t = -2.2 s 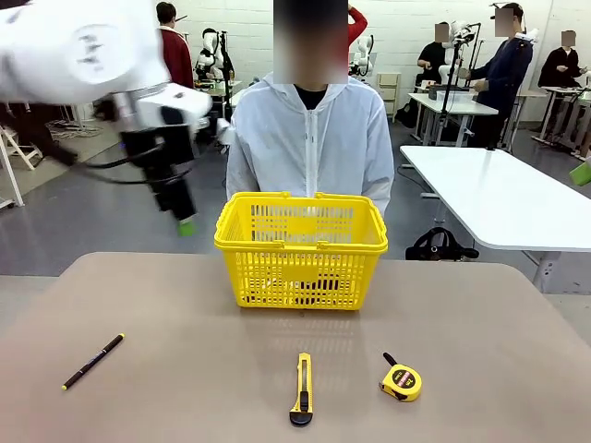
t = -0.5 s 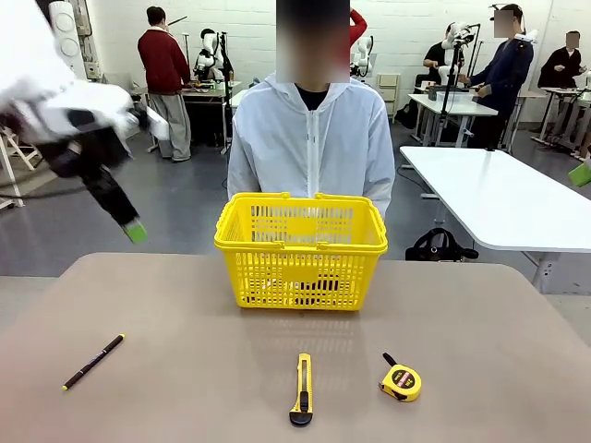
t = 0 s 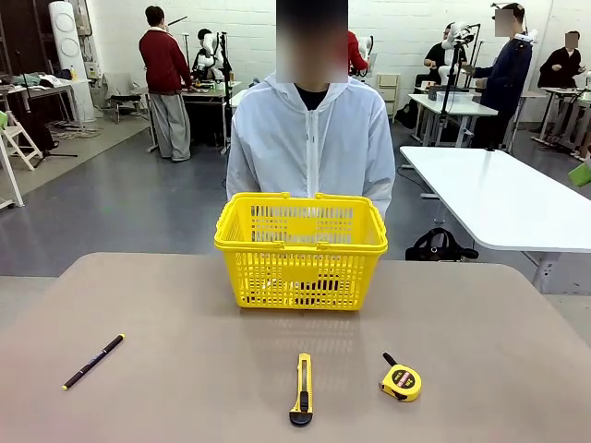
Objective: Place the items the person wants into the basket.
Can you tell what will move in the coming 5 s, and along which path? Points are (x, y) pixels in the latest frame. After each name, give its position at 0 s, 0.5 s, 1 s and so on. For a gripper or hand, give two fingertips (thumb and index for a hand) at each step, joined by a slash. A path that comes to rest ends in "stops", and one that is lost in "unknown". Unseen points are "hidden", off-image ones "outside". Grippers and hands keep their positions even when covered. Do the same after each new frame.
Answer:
person's hand: outside outside (260, 167)/(264, 163) (284, 201)/(299, 223) (293, 268)/(306, 296) (292, 271)/(305, 300) (290, 269)/(303, 297) (287, 265)/(300, 290) (293, 263)/(306, 289) stops
robot's left gripper: outside (24, 139)/(13, 138) (24, 140)/(13, 139) (24, 140)/(12, 138) (24, 140)/(12, 138) (26, 140)/(14, 138) (155, 211)/(118, 194) (253, 296)/(204, 280) (281, 300)/(231, 289) (281, 299)/(231, 289) (298, 329)/(248, 317)

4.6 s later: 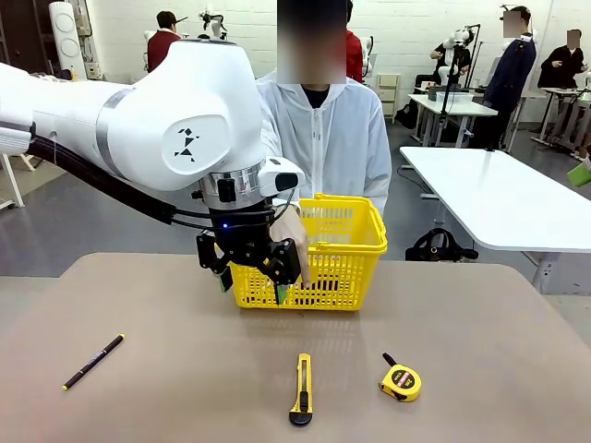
yellow and black utility knife: (303, 389) (303, 389) (303, 389) (303, 389) (303, 389) (303, 389) (303, 389) (302, 389) (296, 358) (283, 312) (268, 276)
robot's left gripper: (281, 300)/(231, 289) (304, 338)/(253, 325) (320, 364)/(268, 354) (330, 372)/(280, 363) (332, 384)/(284, 373) (331, 390)/(284, 379) (313, 393)/(299, 390) (312, 389)/(306, 388) (313, 388)/(304, 386) (301, 310)/(286, 306) (286, 269)/(271, 264)

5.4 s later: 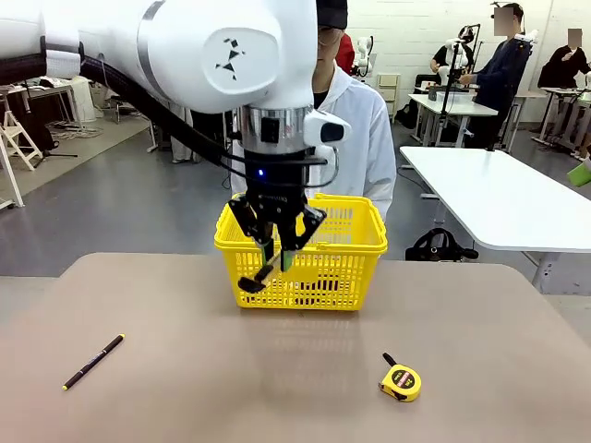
yellow and black utility knife: (268, 268) (259, 223) (262, 209) (271, 216) (272, 221) (278, 235) (279, 261) (279, 293) stops
robot's left gripper: (286, 268)/(271, 264) (257, 214)/(248, 210) (271, 214)/(265, 209) (279, 220)/(272, 216) (281, 225)/(275, 221) (284, 241)/(279, 236) (290, 249)/(274, 234) (289, 250)/(274, 236) (288, 240)/(269, 224) (229, 192)/(209, 178) (149, 241)/(133, 222)

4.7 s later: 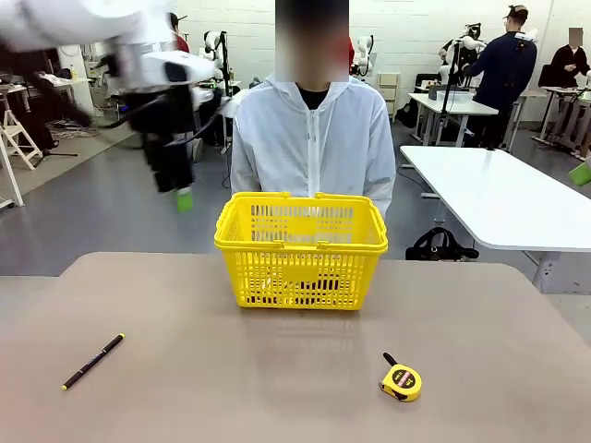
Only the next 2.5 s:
robot's left gripper: (189, 209)/(171, 193) (140, 251)/(124, 231) (142, 252)/(126, 232) (129, 238)/(114, 220) (26, 191)/(29, 174) outside

